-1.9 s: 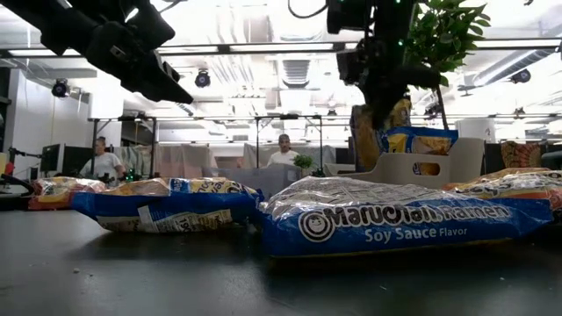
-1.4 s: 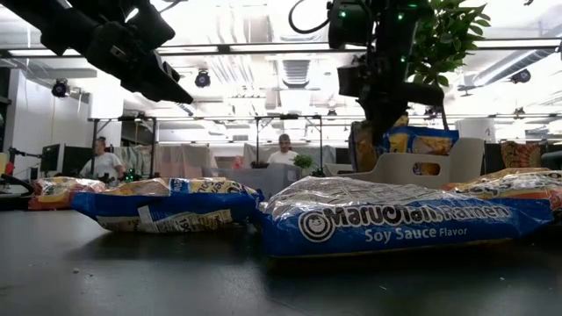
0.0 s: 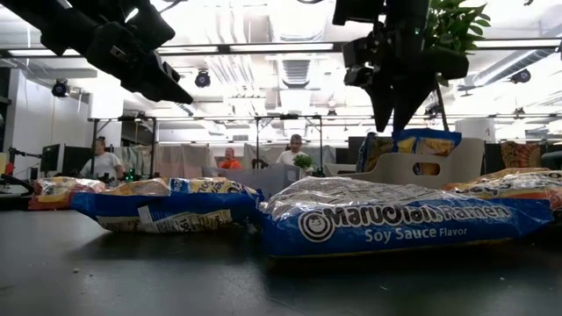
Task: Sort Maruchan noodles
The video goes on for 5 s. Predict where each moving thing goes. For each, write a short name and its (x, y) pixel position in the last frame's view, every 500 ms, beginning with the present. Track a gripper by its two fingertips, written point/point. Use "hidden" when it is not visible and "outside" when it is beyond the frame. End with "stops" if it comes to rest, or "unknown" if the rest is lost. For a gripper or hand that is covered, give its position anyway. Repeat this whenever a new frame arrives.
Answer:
left gripper: (191, 104)/(193, 99) (193, 103)/(196, 99) (195, 102)/(198, 98) (198, 111)/(201, 106) (196, 150)/(198, 146) (181, 178)/(184, 175) (168, 187)/(173, 184) (174, 178)/(179, 175) (185, 171)/(188, 167) (190, 171)/(193, 167) (186, 165)/(190, 162)
right gripper: (380, 133)/(395, 137) (390, 118)/(401, 120) (399, 104)/(406, 103) (450, 109)/(456, 106) (346, 114)/(353, 114) (261, 125)/(274, 133) (241, 145)/(261, 160) (229, 159)/(253, 176) (226, 164)/(251, 181) (225, 168)/(249, 183) (224, 170)/(249, 185)

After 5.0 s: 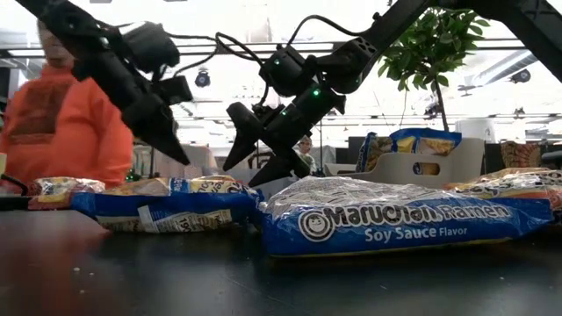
orange ramen packet: hidden (204, 193) (204, 191) (205, 192) (210, 181) (220, 154) (230, 126) (238, 131) (249, 158) (255, 175) (255, 175)
left gripper: (186, 165)/(190, 162) (177, 191)/(181, 188) (176, 200)/(181, 197) (175, 201)/(180, 197) (177, 188)/(182, 185) (185, 157)/(188, 153) (192, 126)/(195, 121) (191, 119)/(194, 114) (197, 111)/(200, 106) (214, 109)/(216, 105) (237, 130)/(240, 126)
right gripper: (224, 170)/(249, 185) (226, 172)/(250, 187) (224, 183)/(249, 197) (220, 184)/(239, 194) (220, 172)/(235, 179) (227, 143)/(239, 148) (234, 113)/(243, 116) (251, 102)/(258, 104) (269, 109)/(275, 110) (283, 110)/(287, 110) (286, 118)/(291, 119)

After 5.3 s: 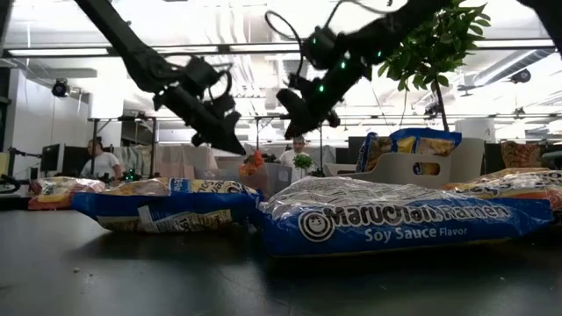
orange ramen packet: (255, 175) (255, 175) (257, 175) (264, 175) (266, 176) (266, 176) (268, 176) (276, 176) stops
left gripper: (243, 155)/(246, 152) (243, 166)/(246, 162) (245, 174)/(248, 170) (255, 162)/(258, 159) (251, 168)/(254, 164) (245, 178)/(248, 175) (247, 183)/(250, 180) (259, 174)/(263, 170) stops
right gripper: (284, 138)/(289, 139) (282, 158)/(286, 158) (281, 164)/(285, 165) (282, 164)/(286, 166) (291, 165)/(295, 166) (299, 166)/(303, 167) (295, 164)/(299, 166) (296, 164)/(300, 166) (309, 159)/(313, 160) (305, 166)/(310, 167) (300, 168)/(304, 170)

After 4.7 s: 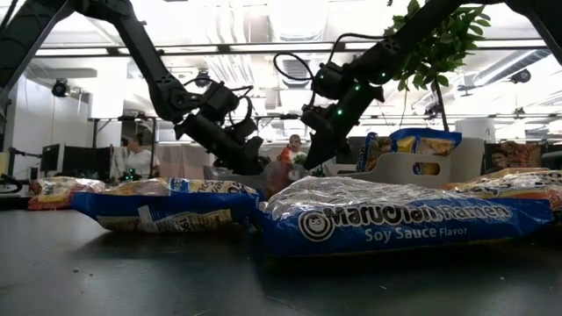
left gripper: (261, 174)/(264, 170) (263, 174)/(267, 169) (263, 174)/(267, 169) (249, 156)/(254, 152) (236, 137)/(241, 134) (217, 124)/(223, 121) (180, 131)/(186, 127) (150, 141)/(156, 136) (151, 159)/(157, 154) (154, 170)/(161, 163) (140, 210)/(151, 203)
right gripper: (304, 169)/(308, 170) (297, 168)/(301, 169) (296, 167)/(300, 169) (288, 146)/(293, 148) (280, 125)/(285, 128) (274, 110)/(281, 115) (276, 119)/(291, 134) (272, 129)/(298, 153) (250, 143)/(289, 171) (241, 151)/(278, 175) (222, 153)/(256, 178)

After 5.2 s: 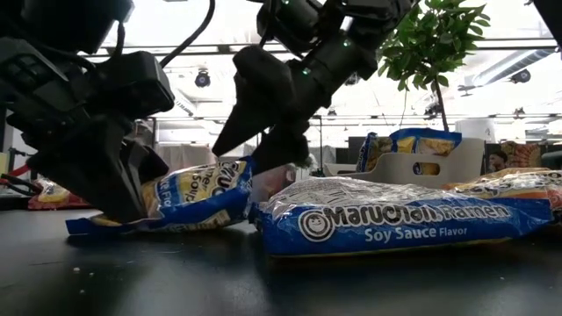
blue soy sauce ramen packet: (172, 201) (174, 199) (176, 198) (178, 189) (180, 173) (231, 106) (296, 103) (351, 121) (357, 143) (362, 159) (369, 164)
left gripper: (134, 226)/(147, 219) (133, 227)/(146, 220) (133, 228)/(147, 221) (137, 184)/(149, 176) (141, 110)/(151, 102) outside outside outside outside outside outside
right gripper: (214, 154)/(248, 179) (194, 162)/(234, 190) (184, 168)/(224, 196) (187, 158)/(216, 178) (188, 140)/(205, 150) (230, 81)/(241, 87) (289, 84)/(298, 86) (341, 105)/(348, 105) (351, 129)/(358, 128) (356, 149)/(363, 148) (370, 154)/(378, 154)

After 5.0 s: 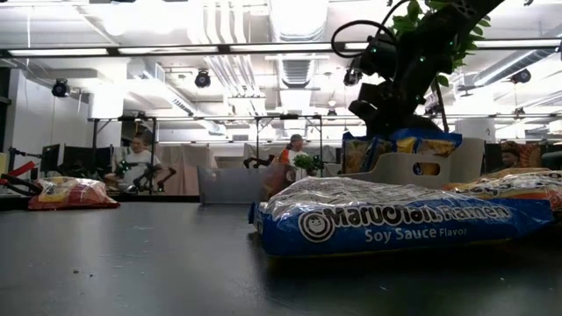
red ramen packet: (71, 194) (71, 194) (71, 194) (71, 194) (71, 194) (71, 193) (76, 192) (95, 193) (103, 194) (152, 194) (213, 193)
left gripper: outside outside outside (170, 29)/(174, 25) (144, 104)/(148, 100) (114, 171)/(119, 169) (100, 195)/(105, 192) (133, 197)/(139, 193) (112, 182)/(117, 179) (142, 164)/(148, 161) (193, 147)/(199, 144)
right gripper: (370, 154)/(378, 154) (372, 153)/(388, 156) (372, 149)/(392, 153) (358, 114)/(368, 116) (344, 85)/(351, 87) (331, 69)/(336, 72) (319, 70)/(323, 73) (314, 81)/(319, 85) (314, 81)/(319, 85) (313, 79)/(318, 83) (312, 77)/(317, 81)

